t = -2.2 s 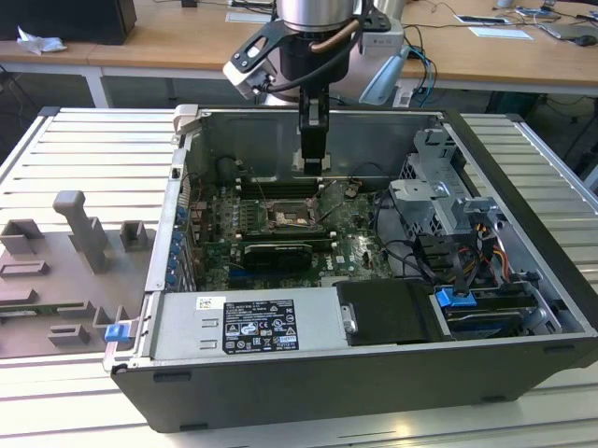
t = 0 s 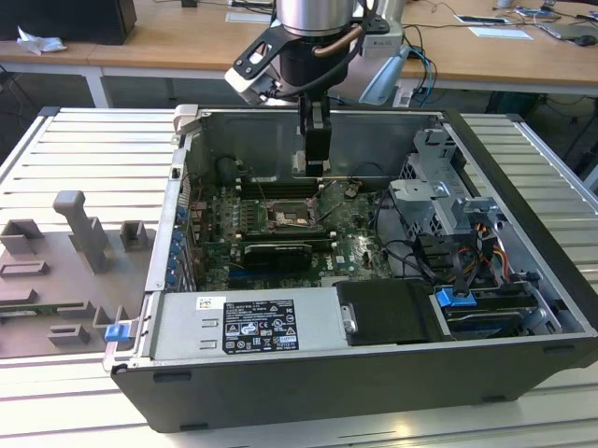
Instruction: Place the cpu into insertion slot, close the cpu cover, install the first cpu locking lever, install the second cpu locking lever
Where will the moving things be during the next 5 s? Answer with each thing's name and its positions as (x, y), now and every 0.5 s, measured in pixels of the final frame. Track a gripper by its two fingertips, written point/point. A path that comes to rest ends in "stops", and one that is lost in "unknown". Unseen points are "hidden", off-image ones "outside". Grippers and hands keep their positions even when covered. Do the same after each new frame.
silver square CPU: (311, 162) (311, 163) (310, 164) (310, 165) (308, 169) (305, 174) (302, 178) (299, 183) (298, 186) (298, 189) (298, 192)
gripper: (316, 192)/(313, 169) (316, 192)/(312, 170) (316, 192)/(312, 170) (316, 194)/(310, 172) (315, 197)/(308, 175) (314, 202)/(305, 180) (310, 206)/(303, 184) (303, 209)/(297, 188) (304, 213)/(299, 192) (304, 216)/(298, 195) (303, 219)/(298, 198)

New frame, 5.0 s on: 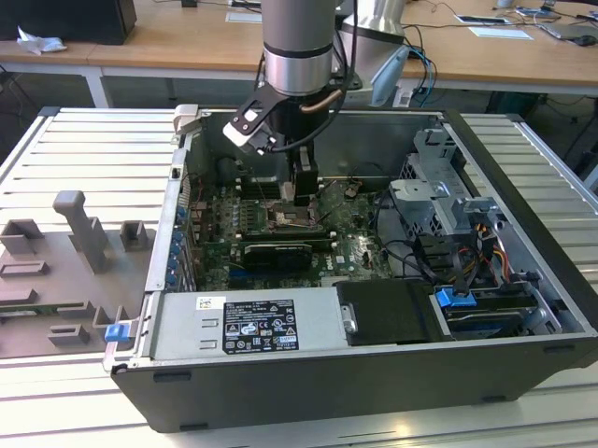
silver square CPU: (298, 192) (298, 196) (297, 200) (297, 203) (297, 204) (296, 205) (296, 207) (295, 207) stops
gripper: (303, 219)/(298, 198) (303, 221)/(298, 200) (303, 225)/(298, 204) (302, 229)/(297, 208) (302, 230)/(297, 209) (302, 231)/(297, 210) (302, 231)/(297, 210) (301, 231)/(296, 210) (300, 231)/(296, 211) (297, 234)/(294, 213) (296, 236)/(293, 215)

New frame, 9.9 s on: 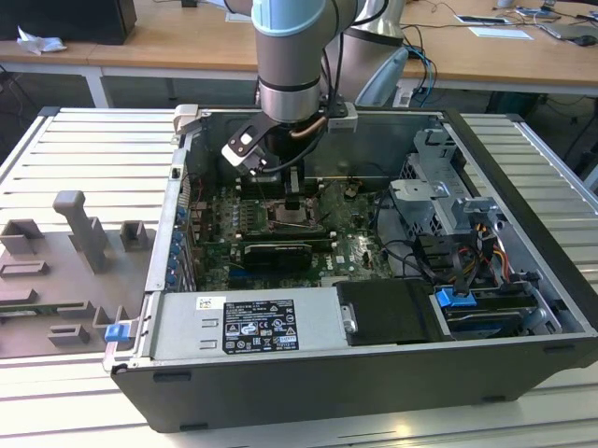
gripper: (295, 221)/(295, 220) (295, 220)/(295, 220) (298, 219)/(298, 219) (300, 218)/(300, 218) (301, 214)/(301, 214) (303, 209)/(303, 209) (304, 207)/(304, 207) (307, 202)/(307, 201) (309, 198)/(309, 198) (315, 196)/(315, 196) (318, 196)/(318, 196)

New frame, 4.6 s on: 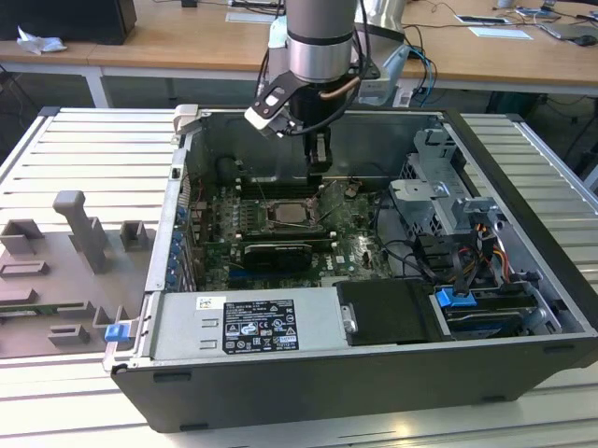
gripper: (316, 196)/(316, 196) (319, 196)/(319, 196) (320, 196)/(320, 196) (325, 196)/(324, 196) (329, 196)/(329, 195) (333, 196)/(333, 195) (339, 195)/(339, 195) (346, 195)/(346, 195) (353, 197)/(353, 197) (354, 202)/(354, 201) (353, 202)/(352, 202)

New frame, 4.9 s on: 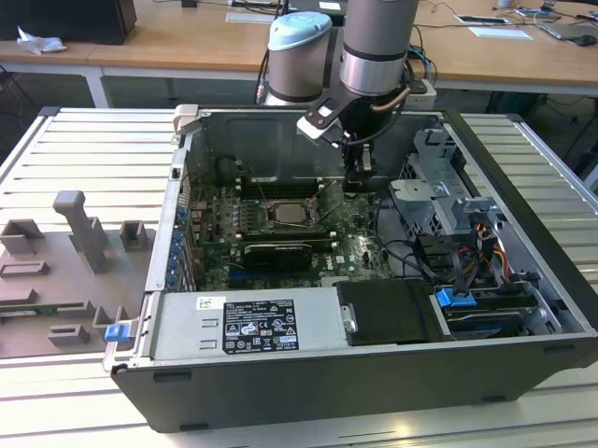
metal CPU socket cover: (328, 201) (327, 200) (325, 199) (322, 198) (321, 198) (320, 197) (320, 197) (318, 196) (316, 196) (314, 196) (303, 203)
gripper: (353, 202)/(353, 202) (352, 202)/(351, 202) (348, 202)/(348, 202) (344, 202)/(344, 202) (342, 202)/(342, 202) (340, 202)/(340, 202) (339, 202)/(339, 202) (337, 202)/(336, 202) (334, 202)/(334, 202) (330, 203)/(330, 202) (326, 203)/(325, 203)

